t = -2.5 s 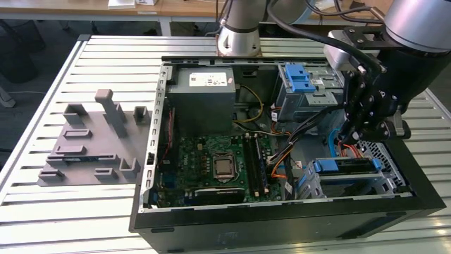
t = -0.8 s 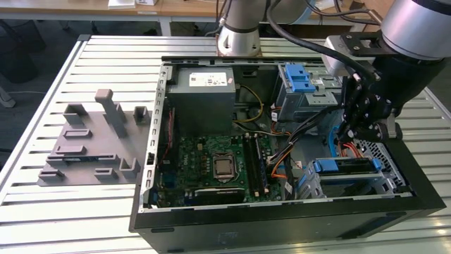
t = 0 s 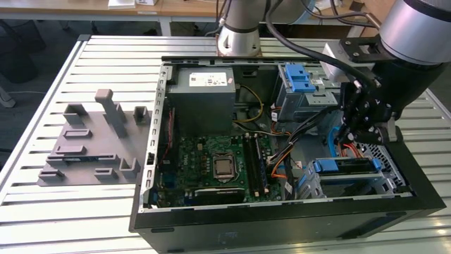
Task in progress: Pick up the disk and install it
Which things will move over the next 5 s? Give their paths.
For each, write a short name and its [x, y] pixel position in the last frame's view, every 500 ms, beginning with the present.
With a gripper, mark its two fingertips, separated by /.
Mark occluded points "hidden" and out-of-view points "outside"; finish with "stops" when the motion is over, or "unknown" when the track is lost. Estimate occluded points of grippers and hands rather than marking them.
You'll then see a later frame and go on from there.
gripper: [343, 137]/[345, 141] [343, 139]/[345, 143] [343, 141]/[345, 145] [344, 143]/[346, 147] [344, 145]/[346, 148] [345, 147]/[346, 150] [345, 149]/[347, 152] [346, 151]/[347, 155] [346, 153]/[348, 157] stops

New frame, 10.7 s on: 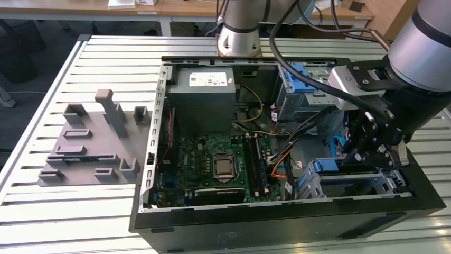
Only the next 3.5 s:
gripper: [348, 152]/[352, 160] [351, 154]/[353, 157] [355, 156]/[355, 156] [355, 157]/[355, 157] [355, 157]/[355, 158] [355, 158]/[355, 158] [355, 157]/[355, 157] [359, 153]/[359, 153]

